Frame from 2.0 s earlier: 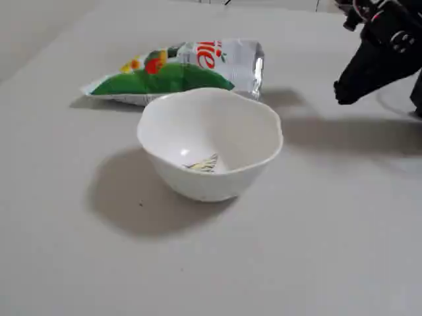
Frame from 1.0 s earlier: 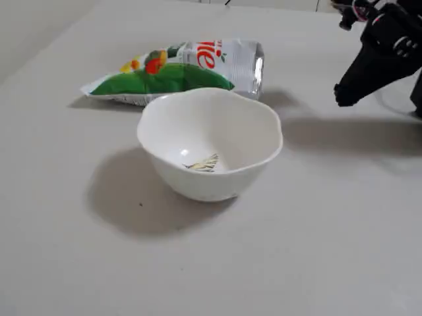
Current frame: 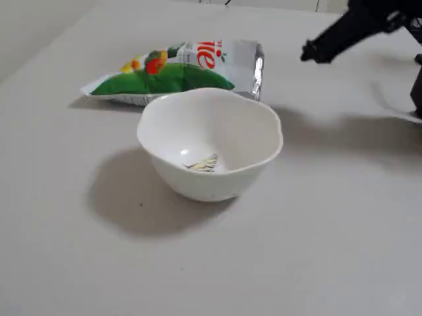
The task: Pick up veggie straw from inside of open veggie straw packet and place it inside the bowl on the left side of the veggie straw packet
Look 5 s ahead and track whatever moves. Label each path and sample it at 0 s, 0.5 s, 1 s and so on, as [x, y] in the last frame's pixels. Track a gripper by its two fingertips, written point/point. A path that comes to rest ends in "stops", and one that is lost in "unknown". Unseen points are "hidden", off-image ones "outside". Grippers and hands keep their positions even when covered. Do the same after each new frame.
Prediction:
yellow veggie straw: hidden hidden hidden hidden hidden hidden hidden hidden hidden [310, 61] [247, 64]
black robot gripper: [303, 58]/[318, 61] [273, 63]/[293, 62] [259, 72]/[279, 70] [255, 82]/[274, 78] [256, 81]/[276, 76] [255, 86]/[267, 86] [253, 91]/[258, 96] [272, 88]/[276, 92] [296, 83]/[302, 85] [320, 77]/[327, 78] [268, 85]/[276, 86]

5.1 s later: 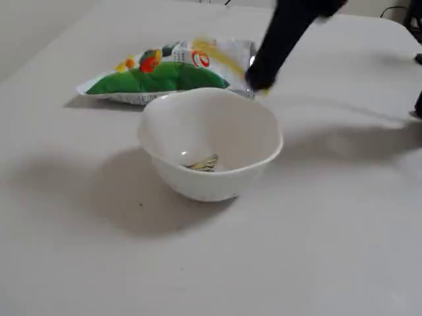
yellow veggie straw: [231, 65] [215, 165] [208, 167] stops
black robot gripper: [254, 88]/[262, 88] [228, 146]/[241, 140] outside [337, 106]/[340, 110] [337, 111]/[340, 116] stops

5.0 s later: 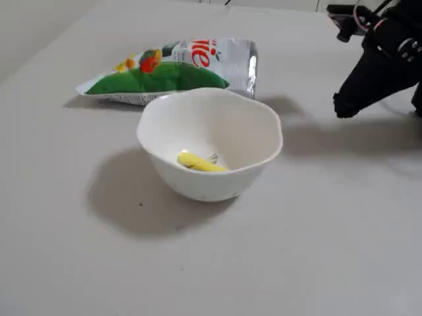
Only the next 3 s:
black robot gripper: [337, 111]/[340, 116] [337, 111]/[340, 116] [337, 111]/[340, 116] [335, 107]/[338, 113] [329, 99]/[333, 106] [325, 94]/[329, 102] [322, 92]/[326, 99]

